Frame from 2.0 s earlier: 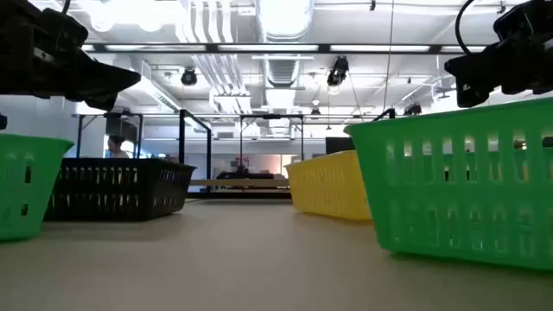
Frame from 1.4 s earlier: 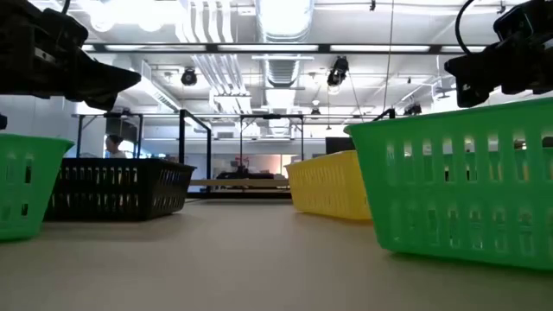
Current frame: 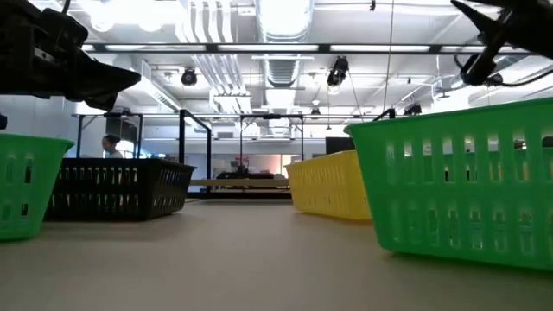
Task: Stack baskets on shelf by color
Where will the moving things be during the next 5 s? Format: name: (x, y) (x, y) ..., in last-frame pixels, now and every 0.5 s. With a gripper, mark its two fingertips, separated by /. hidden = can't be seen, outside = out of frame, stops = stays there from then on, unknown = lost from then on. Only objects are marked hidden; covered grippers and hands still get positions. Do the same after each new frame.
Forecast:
yellow plastic basket: (340, 185) (340, 185) (340, 185) (340, 185) (340, 185) (340, 184) (329, 168) (312, 124) (326, 137) (341, 160) (342, 162)
robot's right gripper: (440, 11)/(439, 13) (438, 38)/(438, 39) (382, 20)/(382, 21) (392, 32)/(392, 34) (395, 87)/(380, 105) (380, 155)/(369, 162) (331, 168)/(330, 169) (284, 76)/(284, 76) (320, 142)/(320, 142) (332, 163)/(332, 163) (336, 164)/(336, 164)

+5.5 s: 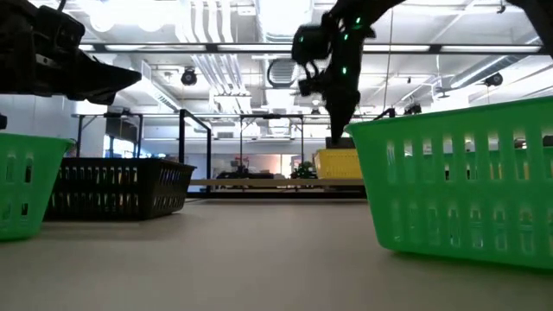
black plastic basket: hidden hidden hidden hidden hidden hidden (449, 138) (302, 102) (291, 126) (284, 149) (284, 162)
robot's right gripper: (334, 141)/(334, 140) (342, 112)/(344, 115) (451, 113)/(454, 116) (467, 153)/(480, 154) (464, 188)/(467, 184) (476, 191)/(476, 190) (448, 120)/(448, 120) (296, 56)/(296, 56) (274, 103)/(274, 103) (281, 156)/(281, 156) (285, 169)/(285, 169)

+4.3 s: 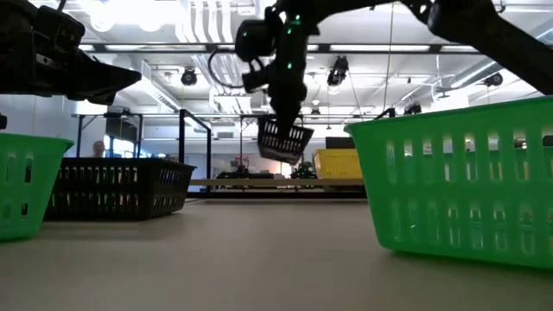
black plastic basket: (283, 141) (284, 161) stops
green plastic basket: (462, 183) (462, 183) (462, 183) (462, 183) (462, 183) (462, 183) (462, 183) (456, 167) (450, 152) (328, 109) (240, 88)
robot's right gripper: (282, 143)/(282, 143) (285, 168)/(285, 168) (283, 168)/(283, 168) (286, 162)/(286, 160) (277, 108)/(279, 108) (339, 42)/(341, 52) outside/(541, 47) outside/(538, 164) (511, 201)/(506, 200) (322, 108)/(322, 108) (218, 63)/(218, 63)

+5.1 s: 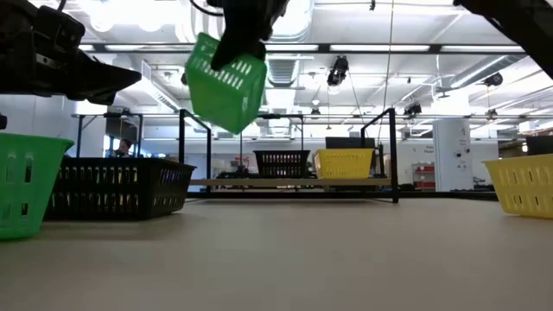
green plastic basket: (226, 85) (226, 107) (226, 127) (227, 140) (228, 154) (229, 164) stops
robot's left gripper: (137, 85)/(137, 85) (137, 85)/(137, 85) (137, 85)/(137, 85) (137, 85)/(137, 85) (137, 85)/(137, 85) (137, 85)/(137, 85) (137, 85)/(137, 85) (144, 59)/(144, 59) (137, 77)/(137, 77) (30, 49)/(30, 49) (51, 69)/(16, 51)
robot's right gripper: (218, 68)/(218, 68) (222, 90)/(222, 90) (217, 128)/(217, 128) (219, 162)/(219, 162) (224, 171)/(224, 171) (217, 155)/(221, 152) (204, 93)/(210, 99) (240, 100)/(244, 105) (296, 83)/(300, 88) (342, 89)/(344, 92) (378, 109)/(379, 111)

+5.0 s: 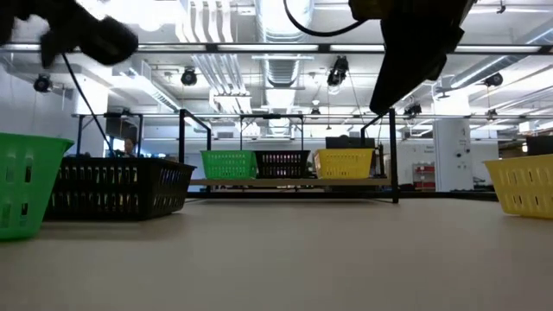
yellow plastic basket: hidden hidden hidden hidden hidden (113, 113) (168, 51) (211, 30) (246, 20) (265, 26) (289, 62)
robot's left gripper: (51, 69)/(16, 51) (104, 105)/(102, 99) (104, 151)/(102, 153) (106, 173)/(103, 176) (105, 164)/(105, 164) (114, 97)/(114, 97) (177, 23)/(177, 23) outside outside outside (230, 2)/(207, 3)
robot's right gripper: (378, 109)/(379, 111) (371, 98)/(372, 100) (369, 98)/(370, 100) (369, 98)/(370, 100) (365, 91)/(366, 93) (365, 64)/(366, 67) (380, 8)/(381, 12) outside (342, 9)/(326, 10) (333, 1)/(318, 1) (350, 23)/(350, 23)

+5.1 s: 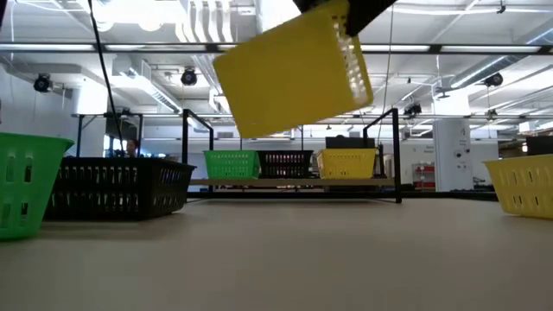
yellow plastic basket: (296, 73) (321, 86) (330, 112) (331, 126) (336, 126) (348, 131) (357, 141) stops
robot's left gripper: (233, 4)/(204, 5) (221, 18)/(206, 12) (220, 40)/(220, 28) (222, 38)/(223, 25) (222, 37)/(223, 25) (224, 36)/(224, 24) (226, 35)/(226, 22) stops
robot's right gripper: (350, 34)/(350, 34) (346, 61)/(346, 61) (335, 97)/(335, 97) (330, 120)/(330, 120) (332, 103)/(332, 103) (348, 124)/(348, 124) (351, 130)/(351, 130) (344, 130)/(344, 127) (343, 119)/(345, 119) (339, 127)/(339, 127) (341, 110)/(341, 110)

